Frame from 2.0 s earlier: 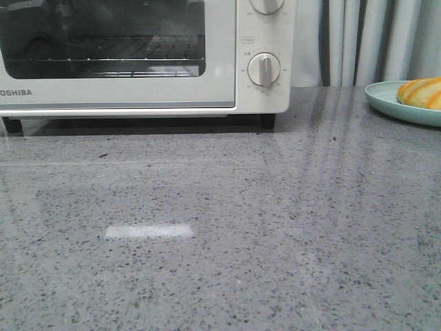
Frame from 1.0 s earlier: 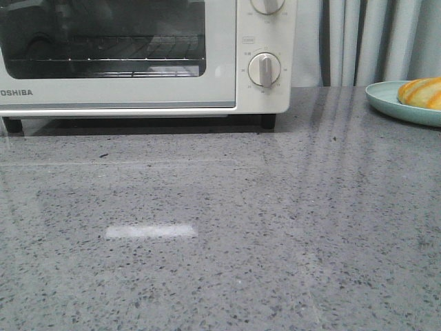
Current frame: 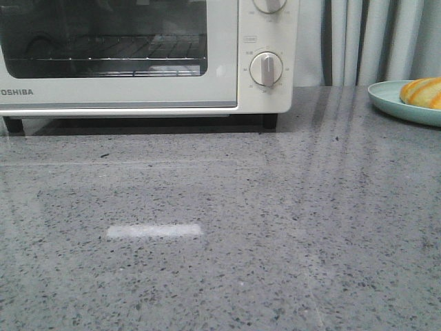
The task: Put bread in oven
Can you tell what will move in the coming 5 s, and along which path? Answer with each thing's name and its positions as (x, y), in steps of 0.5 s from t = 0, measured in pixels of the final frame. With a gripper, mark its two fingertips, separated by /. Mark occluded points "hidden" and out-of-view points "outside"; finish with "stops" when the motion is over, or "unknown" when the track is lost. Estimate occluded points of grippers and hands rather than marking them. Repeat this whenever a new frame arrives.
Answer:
oven door with glass window: (116, 50) (116, 50) (116, 50) (116, 50) (116, 50) (115, 87) (114, 134) (114, 143) stops

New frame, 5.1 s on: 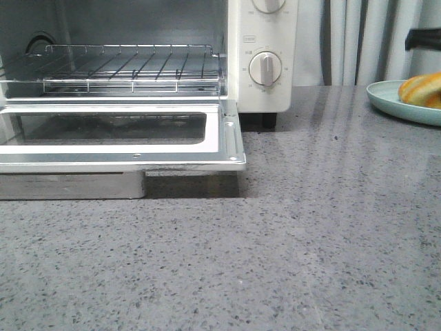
golden croissant bread: (427, 90) hidden (61, 14) (100, 37) (119, 47) stops
right gripper: (407, 47)/(438, 98) outside (55, 7)/(83, 10) (95, 36)/(129, 42) (101, 43)/(170, 39) outside outside outside outside outside outside

